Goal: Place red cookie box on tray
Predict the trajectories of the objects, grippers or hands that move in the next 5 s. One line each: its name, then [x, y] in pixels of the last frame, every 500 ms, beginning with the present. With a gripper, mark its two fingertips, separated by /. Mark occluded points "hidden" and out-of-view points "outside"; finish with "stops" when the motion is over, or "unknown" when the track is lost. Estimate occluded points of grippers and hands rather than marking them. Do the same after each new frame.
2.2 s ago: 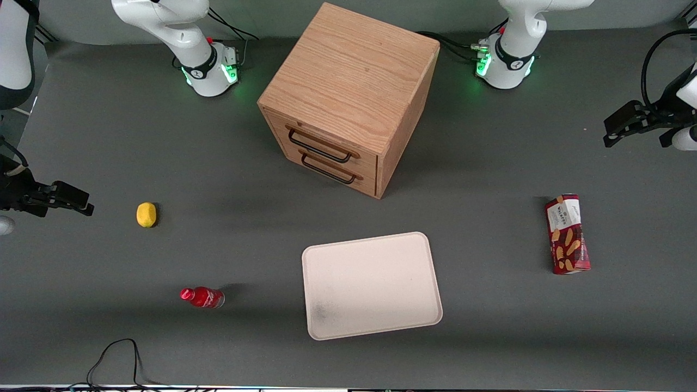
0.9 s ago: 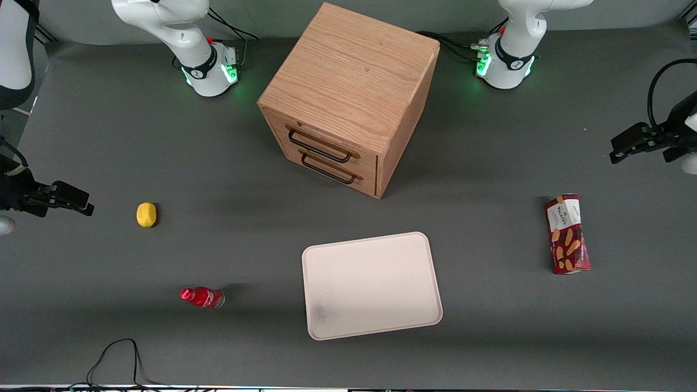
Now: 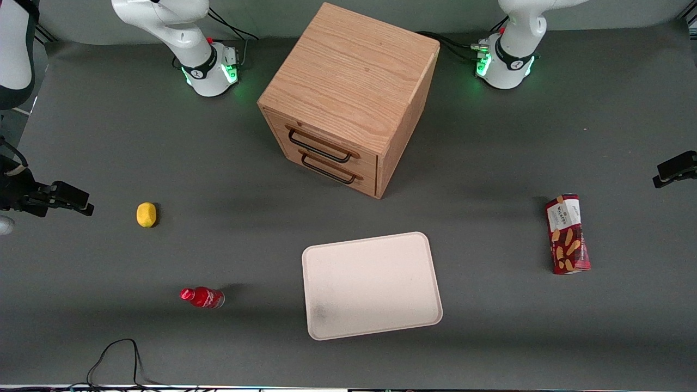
red cookie box: [567, 234] [567, 234] [567, 234] [567, 234] [567, 234] [567, 233] [573, 232] [594, 229] [644, 209] [615, 214] [547, 228]
gripper: [656, 184]/outside [626, 217]/[670, 219] [591, 237]/[628, 238] [567, 240]/[600, 241] [558, 235]/[590, 236] [562, 236]/[581, 236] [572, 235]/[573, 235] [598, 231]/[599, 231] [656, 207]/[657, 207] [639, 213]/[640, 213] [550, 232]/[551, 232]

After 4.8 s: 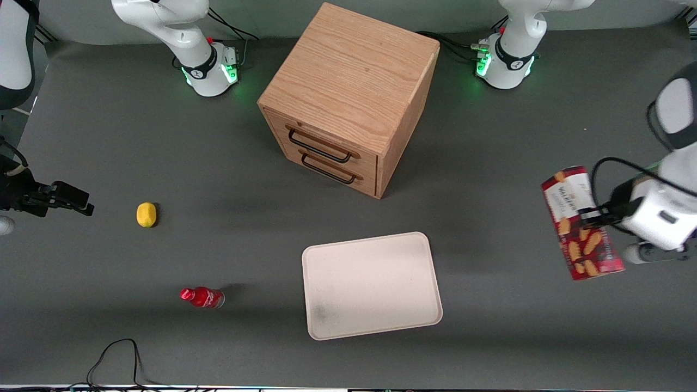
red cookie box: [583, 223] [489, 236] [441, 240] [435, 259] [430, 275] stops
gripper: [586, 225]/[587, 225] [488, 240]/[489, 239] [440, 241]/[441, 240] [437, 261]/[438, 261] [429, 279]/[430, 279] [426, 283]/[427, 283] [425, 280]/[426, 280] [413, 282]/[438, 277] [429, 270]/[465, 261] [505, 222]/[552, 214] [598, 174]/[652, 175]

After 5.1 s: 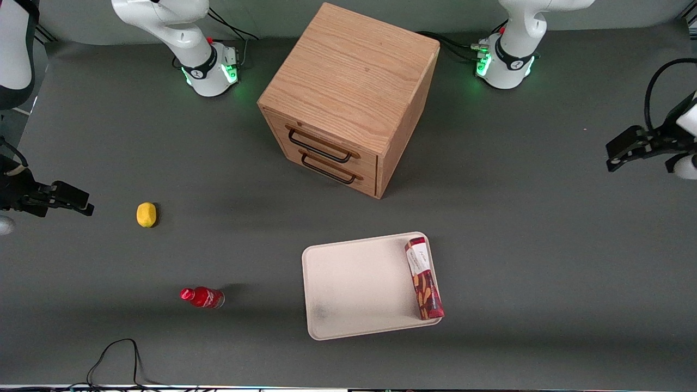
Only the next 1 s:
gripper: [609, 168]/[664, 169] [607, 154]/[660, 155] [602, 154]/[653, 154]

